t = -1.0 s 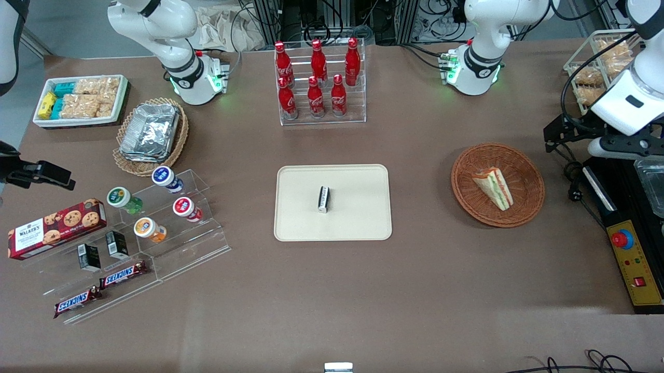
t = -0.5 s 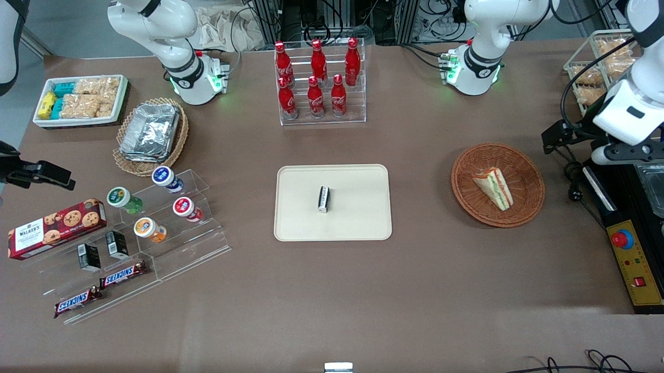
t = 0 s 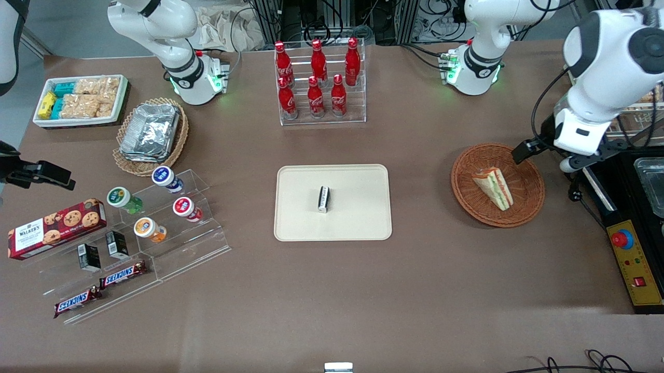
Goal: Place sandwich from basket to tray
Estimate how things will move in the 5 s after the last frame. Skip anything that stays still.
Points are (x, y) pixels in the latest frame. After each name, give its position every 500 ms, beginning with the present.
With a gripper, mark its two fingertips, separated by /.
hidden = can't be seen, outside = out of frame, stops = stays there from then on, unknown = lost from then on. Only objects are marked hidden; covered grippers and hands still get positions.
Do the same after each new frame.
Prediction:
triangular wrapped sandwich: (495, 188) (495, 188) (495, 188) (495, 188) (497, 188) (509, 183) (502, 176) (446, 188) (391, 200) (376, 210) (374, 212)
gripper: (517, 162)/(547, 149) (501, 176)/(522, 159) (494, 184)/(512, 167) (490, 188)/(507, 170) (489, 187)/(498, 178) (500, 180)/(507, 174) (525, 150)/(532, 146) (452, 152)/(460, 151) (382, 181)/(389, 180) (372, 200)/(378, 200) (368, 203)/(375, 202)

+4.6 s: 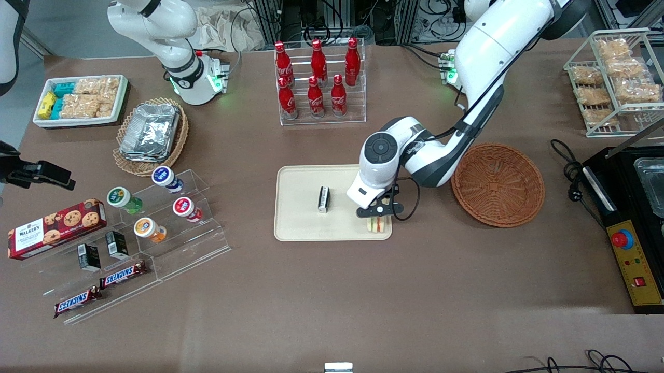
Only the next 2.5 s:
gripper: (371, 202)/(377, 201) (364, 204)/(376, 202) (352, 212)/(379, 206) (382, 221)/(411, 207) (441, 197)/(477, 187) (535, 156)/(579, 157)

